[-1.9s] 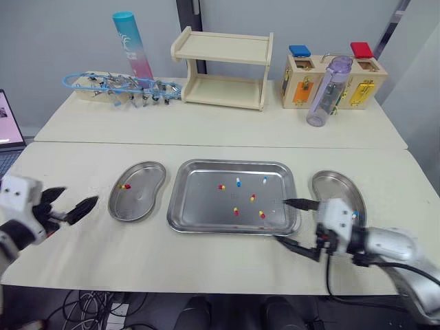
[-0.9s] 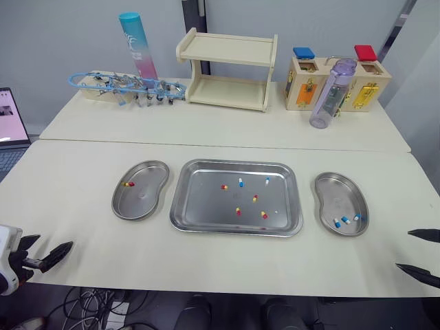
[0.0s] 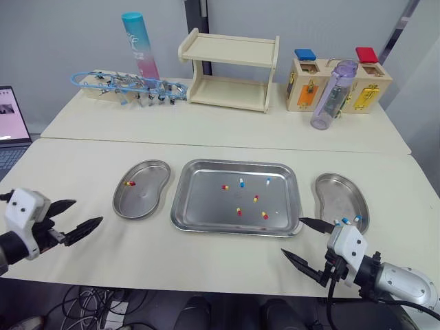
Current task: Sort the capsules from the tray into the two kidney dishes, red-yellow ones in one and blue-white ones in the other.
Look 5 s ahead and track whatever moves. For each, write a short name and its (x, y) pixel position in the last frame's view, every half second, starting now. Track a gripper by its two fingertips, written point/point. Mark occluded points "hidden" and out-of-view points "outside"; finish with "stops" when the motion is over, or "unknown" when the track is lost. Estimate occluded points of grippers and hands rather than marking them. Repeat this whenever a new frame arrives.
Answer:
red-yellow capsule: (225, 187) (224, 187) (224, 187) hidden hidden hidden hidden hidden (148, 203) stops
left gripper: (76, 201)/(103, 217) (174, 173)/(183, 203) (224, 175)/(226, 188) (217, 175)/(218, 183) (209, 175)/(209, 179) (151, 170)/(151, 173) (112, 186)/(119, 189) (72, 202)/(87, 205) (40, 222)/(64, 225) (39, 240)/(71, 245) (49, 241)/(78, 249)
right gripper: (298, 219)/(280, 248) (297, 221)/(278, 249) (293, 218)/(272, 246) (289, 218)/(269, 247) (284, 218)/(266, 249) (266, 210)/(254, 243) (285, 214)/(274, 248) (305, 219)/(294, 253) (342, 223)/(332, 256) (396, 224)/(385, 256) (391, 217)/(382, 250)

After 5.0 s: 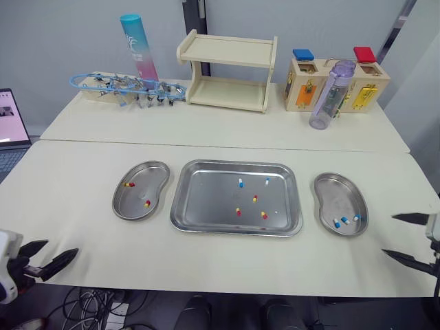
red-yellow capsule: (239, 212) (239, 212) (238, 212) (239, 212) (239, 212) (239, 212) (237, 208) hidden hidden (128, 195) (129, 195)
left gripper: (49, 241)/(78, 249) (69, 241)/(96, 252) (146, 195)/(159, 223) (220, 191)/(223, 212) (236, 198)/(240, 217) (241, 202)/(245, 218) (239, 202)/(242, 212) (185, 181)/(187, 186) (137, 175)/(143, 177) (115, 171)/(136, 176) (57, 199)/(80, 203)
right gripper: (391, 217)/(382, 250) (295, 211)/(285, 248) (283, 223)/(272, 258) (278, 219)/(265, 254) (278, 217)/(263, 249) (275, 216)/(260, 248) (275, 217)/(261, 251) (269, 211)/(256, 245) (258, 203)/(247, 238) (258, 204)/(249, 239) (366, 202)/(349, 232)

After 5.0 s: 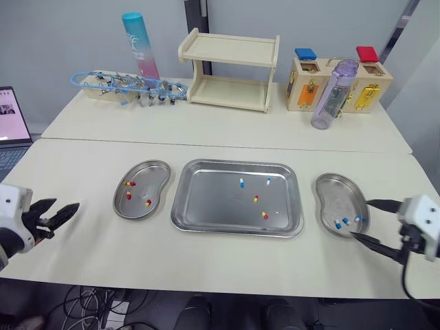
blue-white capsule: (242, 183) (241, 183) (243, 183) (241, 183) (242, 183) (243, 183) hidden hidden hidden hidden (336, 212)
left gripper: (57, 199)/(80, 203) (32, 240)/(66, 246) (118, 223)/(140, 245) (166, 217)/(186, 240) (172, 211)/(193, 235) (177, 210)/(198, 234) (176, 214)/(197, 238) (177, 213)/(197, 239) (181, 214)/(198, 245) (203, 211)/(212, 247) (210, 215)/(216, 255)
right gripper: (366, 202)/(349, 232) (430, 229)/(411, 255) (426, 233)/(409, 259) (421, 237)/(408, 264) (318, 207)/(308, 227) (249, 187)/(242, 201) (236, 182)/(232, 190) (236, 177)/(233, 183) (238, 175)/(234, 178) (337, 192)/(332, 195) (353, 201)/(343, 205)

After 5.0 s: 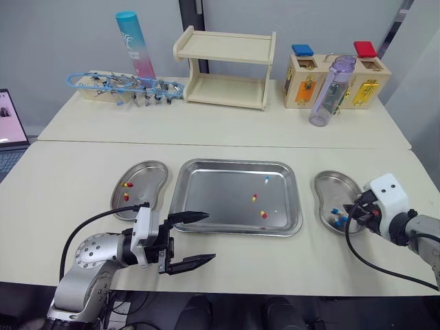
left gripper: (210, 215)/(216, 255) (171, 207)/(185, 235) (60, 204)/(92, 212) (32, 234)/(67, 236) (44, 232)/(78, 237) (101, 208)/(126, 227) (185, 190)/(191, 220) (242, 201)/(240, 216) (262, 204)/(258, 217) (274, 204)/(269, 219) (268, 208)/(264, 222)
right gripper: (353, 201)/(343, 205) (369, 198)/(355, 207) (396, 217)/(383, 234) (404, 222)/(384, 248) (388, 220)/(371, 249) (320, 230)/(305, 263) (303, 228)/(287, 260) (303, 229)/(288, 259) (304, 230)/(288, 261) (305, 232)/(288, 263) (303, 229)/(286, 259)

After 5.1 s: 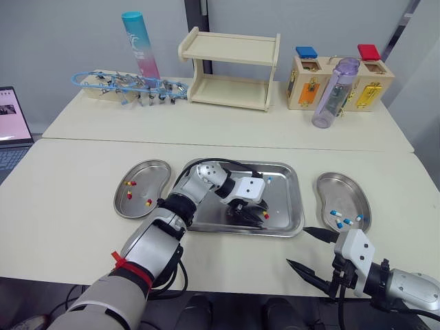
red-yellow capsule: (265, 214) (266, 216) (241, 183) (203, 189) (164, 196) (150, 198) (150, 198) (150, 199) (149, 199) (148, 199) hidden
left gripper: (268, 208)/(264, 223) (267, 213)/(266, 219) (243, 182)/(241, 186) (187, 181)/(196, 185) (131, 180)/(151, 185) (71, 204)/(101, 205) (47, 227)/(81, 226) (48, 226)/(82, 225) (85, 209)/(113, 216) (157, 183)/(172, 207) (223, 188)/(229, 206)
right gripper: (302, 228)/(286, 258) (302, 229)/(286, 258) (297, 221)/(281, 253) (286, 216)/(273, 249) (274, 212)/(264, 245) (321, 213)/(309, 245) (382, 224)/(368, 254) (390, 215)/(377, 246) (341, 207)/(327, 240) (295, 214)/(278, 243) (280, 218)/(263, 246)

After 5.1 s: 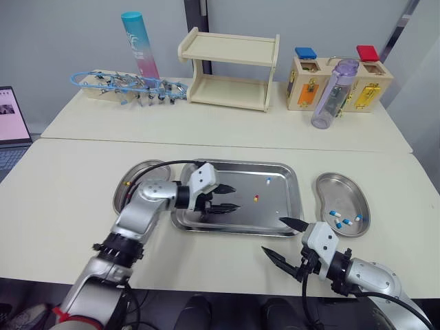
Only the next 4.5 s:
red-yellow capsule: (256, 198) (256, 198) (256, 198) hidden hidden hidden (133, 191) stops
left gripper: (236, 190)/(241, 206) (262, 190)/(268, 204) (258, 193)/(263, 203) (231, 184)/(233, 187) (171, 167)/(174, 170) (124, 179)/(134, 181) (78, 191)/(94, 193) (41, 221)/(69, 224) (47, 248)/(77, 257) (114, 237)/(135, 256)
right gripper: (279, 219)/(261, 246) (280, 217)/(262, 243) (280, 215)/(262, 242) (276, 212)/(259, 240) (277, 208)/(262, 239) (295, 208)/(281, 239) (313, 207)/(300, 239) (366, 214)/(353, 244) (398, 225)/(386, 254) (403, 231)/(391, 260)

